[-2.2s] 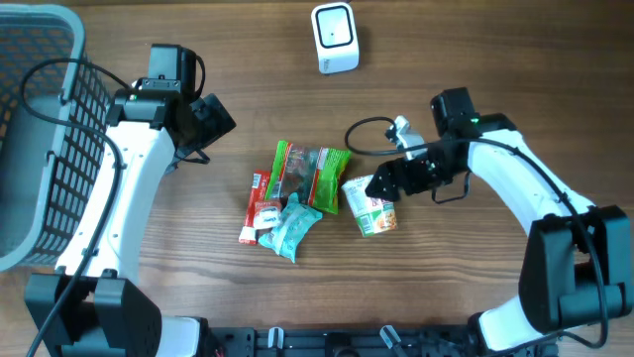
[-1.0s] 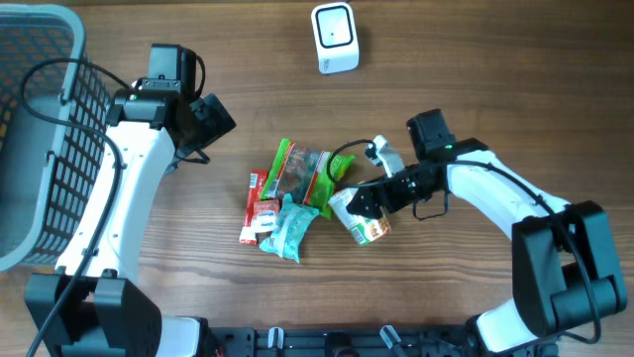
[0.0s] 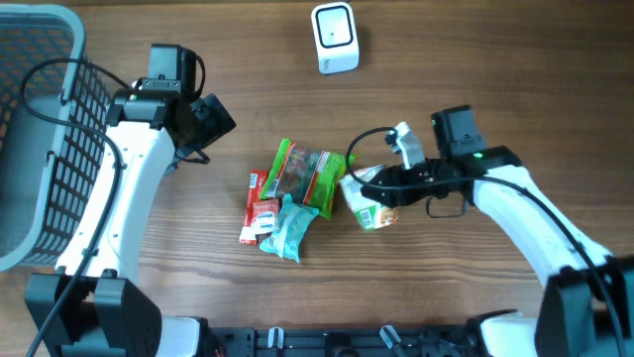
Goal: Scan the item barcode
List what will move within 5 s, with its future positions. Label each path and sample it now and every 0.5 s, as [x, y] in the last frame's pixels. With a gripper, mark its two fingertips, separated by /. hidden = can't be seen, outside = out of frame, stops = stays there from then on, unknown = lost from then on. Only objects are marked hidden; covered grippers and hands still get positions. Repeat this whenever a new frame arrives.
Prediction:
instant noodle cup: [369, 198] [386, 132] [371, 12] [420, 61] [469, 109] [480, 161] stops
green snack bag: [306, 178] [306, 178] [306, 178] [306, 178] [306, 178] [306, 178] [306, 178] [306, 178] [330, 175] [367, 170] [367, 170]
robot's right gripper: [362, 192]/[378, 186] [373, 169]/[390, 164] outside [330, 21]/[348, 5] [450, 78]/[480, 67] [467, 130]/[513, 128] [367, 124]/[396, 118] [305, 182]/[347, 182] [354, 176]/[354, 176] [366, 167]/[409, 163] [354, 169]/[396, 172]

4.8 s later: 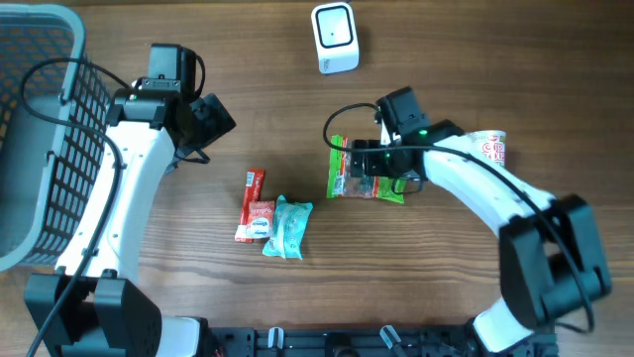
green snack bag: [367, 170] [369, 170] [369, 173] [372, 169] [375, 162] [376, 161] [395, 80] hidden [348, 2] [342, 5] [370, 46]
robot's right gripper: [352, 165]/[395, 167] [364, 151]/[410, 153] [354, 168]/[383, 170] [396, 154]/[396, 154] [386, 151]/[386, 151] [385, 150]/[385, 150] [418, 72]/[418, 72] [336, 1]/[336, 0] outside outside outside

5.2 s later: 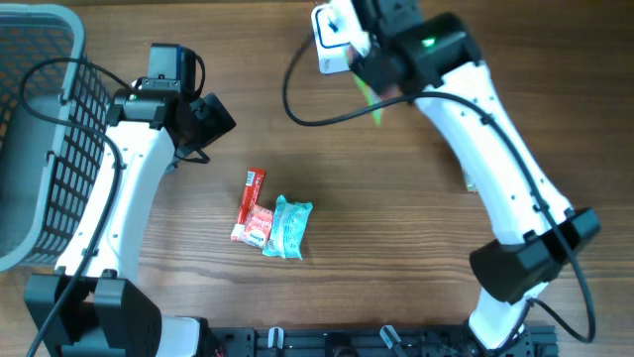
instant noodle cup: [481, 161] [481, 161] [491, 159] [498, 159] stops
green snack bag: [390, 73] [401, 173] [411, 171] [418, 170] [419, 170] [427, 160] stops
teal packet: [287, 229] [287, 229] [287, 229] [287, 229] [287, 229] [287, 229] [287, 229] [303, 213] [326, 190] stops
robot's right gripper: [380, 62]/[380, 62] [393, 160]/[430, 138] [355, 161]/[357, 161] [403, 189]/[403, 189] [398, 189]/[398, 189] [374, 187]/[399, 185] [279, 214]/[319, 198] [321, 208]/[322, 208] [319, 176]/[353, 171] [322, 186]/[341, 184] [327, 172]/[328, 171]

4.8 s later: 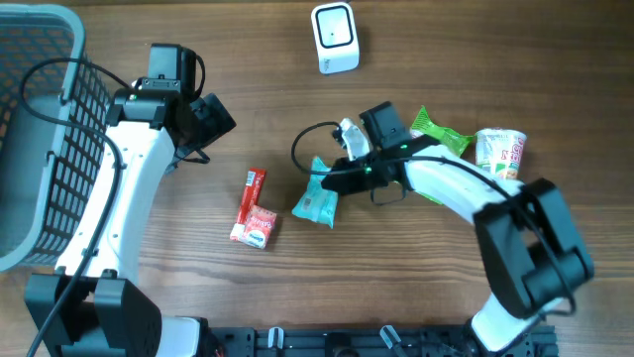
teal packet: [319, 193] [328, 188] [344, 174] [359, 160] [384, 83] hidden [354, 12] [384, 66] [415, 120] [440, 163] [440, 163]
robot's left gripper: [177, 153]/[220, 124] [177, 153]/[220, 124] [149, 150]/[189, 116] [133, 155]/[170, 118] stops
robot's right gripper: [325, 183]/[327, 182] [334, 179]/[336, 178] [336, 181]/[338, 179] [340, 180]/[342, 178] [396, 71]/[399, 68] [356, 2]/outside outside [351, 27]/[352, 24] [427, 131]/[430, 130] [391, 143]/[436, 135] [248, 213]/[290, 196]

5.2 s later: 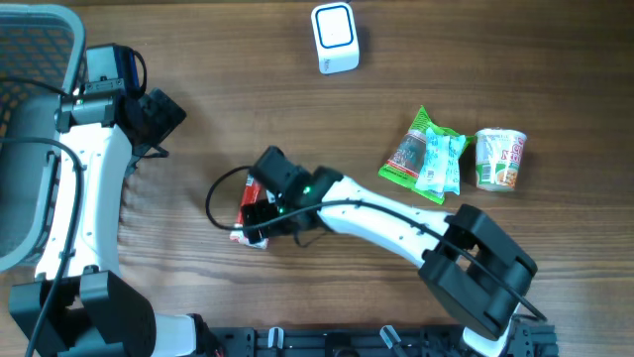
small red tissue pack: [258, 227] [256, 228] [254, 230] [278, 214] [315, 192] [323, 196] [335, 205] [341, 198] [355, 167] [382, 104] hidden
robot's right gripper: [245, 232]/[283, 224] [250, 225]/[272, 225] [259, 227]/[270, 230] [290, 194]/[291, 194] [322, 185]/[323, 185] [334, 185]/[334, 186] [350, 193]/[349, 193] [350, 190]/[350, 190] [363, 170]/[364, 170] [392, 19]/[393, 19] [346, 27]/[347, 26]

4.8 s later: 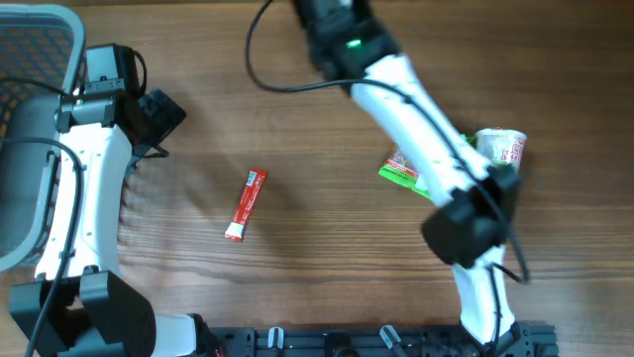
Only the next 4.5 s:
small red tissue pack: hidden [354, 32] [385, 105] [414, 180] [405, 185] [396, 190] stops
red stick sachet: [246, 205] [246, 205] [246, 205] [246, 205] [246, 205] [246, 205] [245, 205] [255, 206] [294, 204] [309, 199]
robot's right gripper: [349, 12]/[350, 12] [346, 23]/[346, 22] [415, 103]/[416, 103] [411, 168]/[444, 162] [275, 134]/[318, 134] [219, 197]/[252, 192] [247, 207]/[273, 203] [244, 208]/[267, 204] [313, 187]/[337, 180] [302, 196]/[315, 196]

